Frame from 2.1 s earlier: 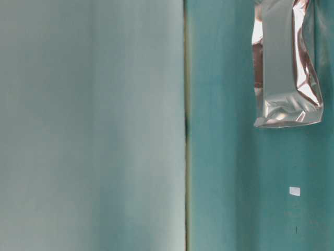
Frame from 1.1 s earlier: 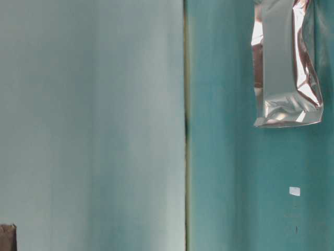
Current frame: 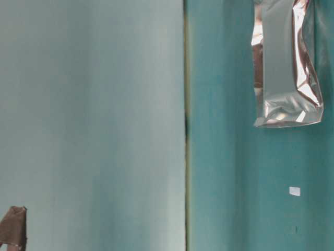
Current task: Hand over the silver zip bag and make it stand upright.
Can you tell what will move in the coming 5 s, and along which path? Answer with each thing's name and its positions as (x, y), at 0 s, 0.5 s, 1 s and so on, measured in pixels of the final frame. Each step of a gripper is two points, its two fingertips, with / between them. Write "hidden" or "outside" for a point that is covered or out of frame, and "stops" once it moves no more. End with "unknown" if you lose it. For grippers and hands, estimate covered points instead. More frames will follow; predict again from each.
silver zip bag: (286, 61) (286, 61) (286, 61) (285, 61) (278, 61) (272, 62) (257, 68) (224, 61) (204, 62) (195, 88) (194, 104)
left gripper: outside outside outside (261, 9)/(258, 3) outside outside outside (170, 22)/(171, 21) (149, 42)/(149, 41) (146, 80)/(146, 79) (148, 99)/(148, 98)
right gripper: (18, 207)/(21, 208) (24, 208)/(27, 209) (26, 207)/(29, 208) (26, 207)/(29, 208) (31, 208)/(34, 209) (44, 212)/(46, 213) (51, 212)/(54, 214) (52, 213)/(59, 210) (58, 218)/(70, 209) (86, 229)/(92, 219) (114, 237)/(117, 228)

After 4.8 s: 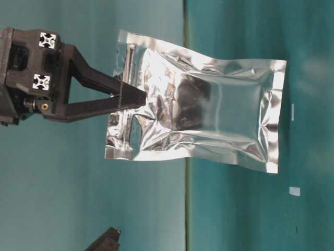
silver zip bag: (192, 104) (198, 104) (205, 104) (205, 105) (206, 106) (206, 106) (208, 106) (210, 106) (212, 108) stops
left gripper: (146, 98)/(146, 97) (152, 99)/(152, 99) (159, 100)/(159, 100) (159, 102)/(159, 102) (160, 105)/(160, 104) (161, 104)/(161, 104) (164, 104)/(164, 104) (168, 104)/(168, 103) (170, 107)/(169, 109) (162, 100)/(158, 106) (139, 79)/(128, 87)
right gripper: (113, 241)/(115, 230) (117, 229)/(120, 224) (123, 217)/(125, 219) (179, 203)/(171, 199) (214, 173)/(204, 174) (257, 131)/(237, 144) (261, 116)/(245, 130) (265, 106)/(251, 121) (270, 108)/(257, 122) (275, 110)/(262, 121) (279, 111)/(268, 120)

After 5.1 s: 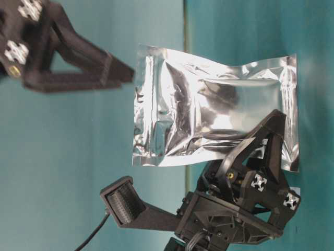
silver zip bag: (213, 109) (209, 110) (201, 110) (206, 109) (208, 111) (205, 112) stops
left gripper: (134, 75)/(122, 84) (124, 39)/(113, 48) outside outside outside outside outside outside outside outside outside
right gripper: (280, 112)/(269, 120) (275, 113)/(264, 121) (263, 115)/(253, 123) (272, 112)/(262, 120) (275, 114)/(265, 121) (271, 115)/(262, 123) stops

